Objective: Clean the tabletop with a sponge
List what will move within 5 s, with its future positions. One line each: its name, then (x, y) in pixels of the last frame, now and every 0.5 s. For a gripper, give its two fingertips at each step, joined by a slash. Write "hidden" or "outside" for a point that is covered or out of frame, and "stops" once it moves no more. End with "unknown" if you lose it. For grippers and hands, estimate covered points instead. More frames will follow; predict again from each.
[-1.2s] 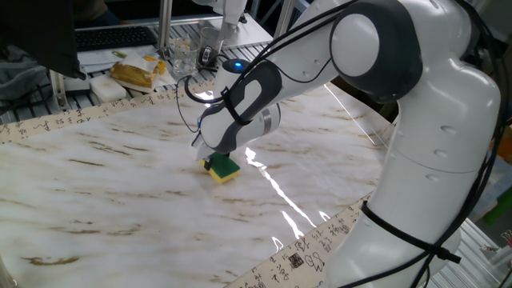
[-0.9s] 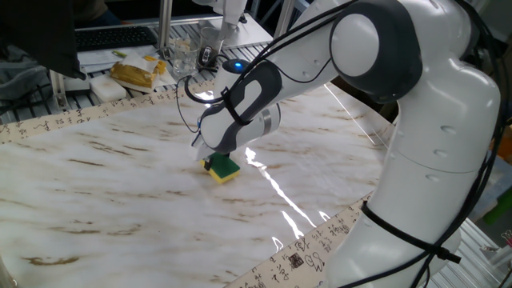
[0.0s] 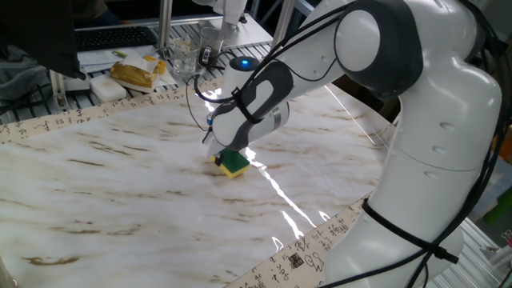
green and yellow sponge: (230, 162) (229, 164) (228, 165) (227, 167) (226, 168) (223, 170) (220, 172) (217, 174) (212, 178) (211, 179) (208, 180)
gripper: (233, 154)/(219, 164) (231, 158)/(217, 167) (229, 160)/(215, 168) (228, 161)/(214, 169) (227, 163)/(212, 170) (224, 166)/(208, 174) (222, 167)/(206, 174) (219, 169)/(202, 176) (214, 173)/(197, 179) (217, 173)/(199, 180) (211, 174)/(193, 180)

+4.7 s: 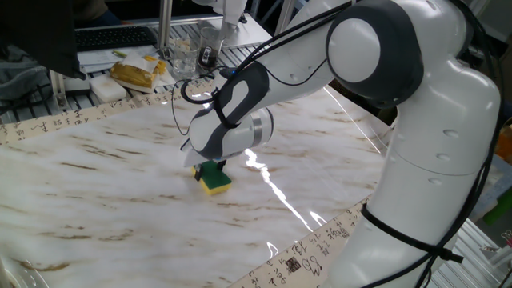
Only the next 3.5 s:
green and yellow sponge: (212, 178) (205, 182) (203, 185) (206, 184) (211, 181) (216, 175) (221, 169) (223, 166)
gripper: (216, 173)/(199, 179) (211, 174)/(193, 180) (206, 180)/(188, 185) (209, 178)/(190, 185) (216, 173)/(199, 181) (222, 167)/(206, 175) (227, 164)/(210, 170) (227, 164)/(210, 170)

